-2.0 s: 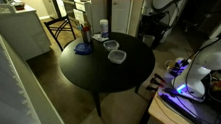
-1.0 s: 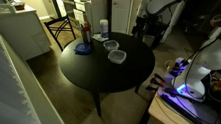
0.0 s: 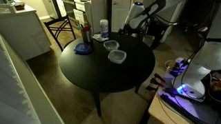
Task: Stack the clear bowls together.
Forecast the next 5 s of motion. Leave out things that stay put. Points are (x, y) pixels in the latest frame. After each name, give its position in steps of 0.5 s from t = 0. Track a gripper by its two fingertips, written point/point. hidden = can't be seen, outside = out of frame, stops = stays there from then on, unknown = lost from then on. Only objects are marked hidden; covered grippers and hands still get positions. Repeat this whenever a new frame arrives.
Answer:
clear plastic bowl: (112, 45) (112, 45) (111, 46) (111, 46) (110, 46) (109, 46) (108, 45) (109, 45) (109, 45) (108, 43) (106, 45)
gripper: (127, 38)/(120, 37) (125, 41)/(118, 40) (123, 42)/(116, 41) (120, 46)/(113, 45) (117, 45)/(114, 45) (115, 41)/(115, 41) (117, 44)/(115, 44) (119, 47)/(116, 47) (118, 46)/(117, 46) (116, 42)/(116, 42) (114, 42)/(113, 42)

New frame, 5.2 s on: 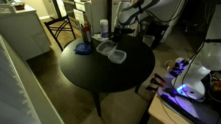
clear plastic bowl: (106, 48) (114, 53) (119, 50) (119, 50) (119, 50) (118, 52) stops
gripper: (115, 45)/(115, 46) (122, 49)/(121, 49) (127, 44)/(126, 44) (126, 44)/(125, 44) (126, 43)/(124, 44) (127, 42)/(123, 45) (128, 41)/(123, 46) (126, 40)/(124, 42) (125, 39)/(125, 39) (125, 44)/(125, 44) (127, 45)/(127, 45)

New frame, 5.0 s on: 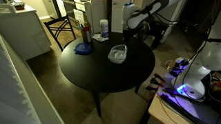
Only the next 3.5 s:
gripper: (127, 45)/(127, 45) (128, 46)/(128, 46) (128, 46)/(128, 46) (122, 50)/(122, 50) (118, 52)/(118, 52) (118, 49)/(118, 49) stops

